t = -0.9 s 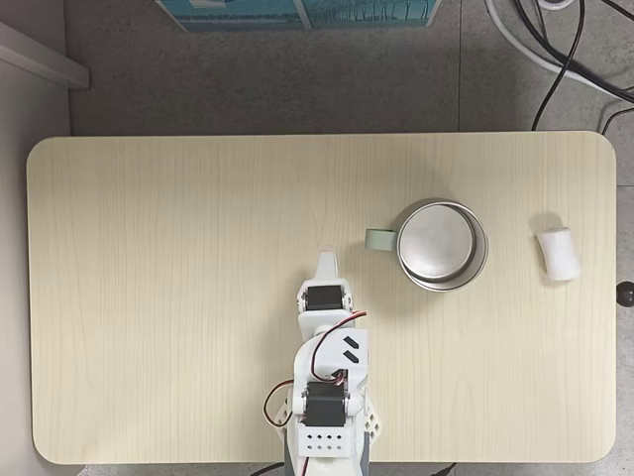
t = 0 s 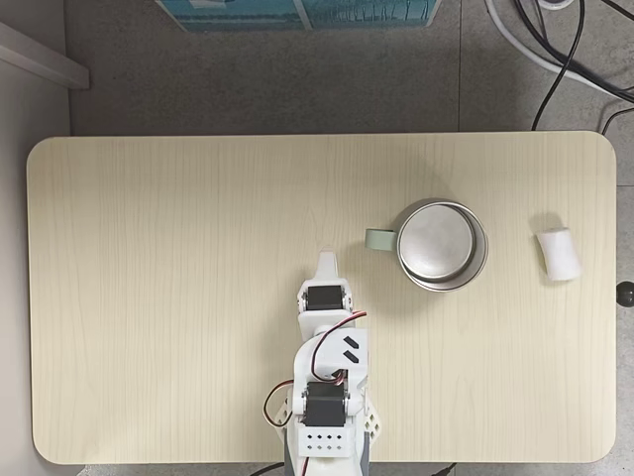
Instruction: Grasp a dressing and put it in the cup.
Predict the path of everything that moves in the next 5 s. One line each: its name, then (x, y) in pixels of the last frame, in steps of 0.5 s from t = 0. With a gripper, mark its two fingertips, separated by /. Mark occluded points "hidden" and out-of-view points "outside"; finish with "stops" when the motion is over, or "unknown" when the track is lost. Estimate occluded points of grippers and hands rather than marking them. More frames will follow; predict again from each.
white gauze dressing roll: (559, 254) (559, 254) (559, 254) (559, 254) (559, 254) (559, 254) (559, 257) (561, 262) (565, 267) (499, 260) (433, 252)
white robot gripper: (327, 247)/(327, 252) (330, 246)/(330, 252) (363, 234)/(361, 241) (489, 228)/(484, 237) (579, 227)/(556, 250) (588, 237)/(551, 264) (573, 249)/(551, 266) (571, 255)/(553, 269) (574, 261)/(557, 274) (511, 253)/(496, 271) (449, 245)/(436, 267)

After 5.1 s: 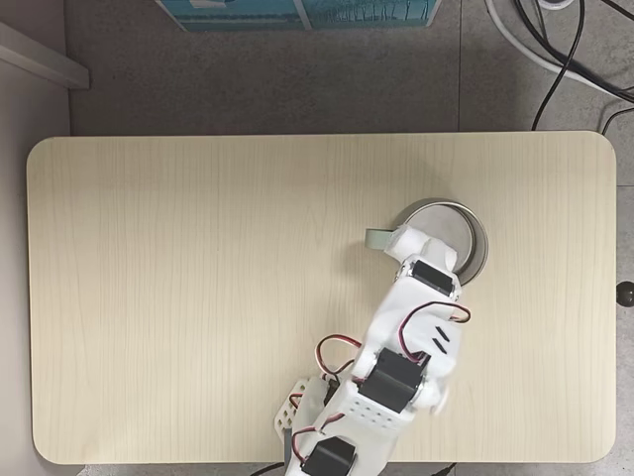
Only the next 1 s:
white gauze dressing roll: (420, 251) (427, 244) (433, 238)
white robot gripper: (437, 243)/(424, 267) (450, 229)/(429, 263) (463, 216)/(435, 259)

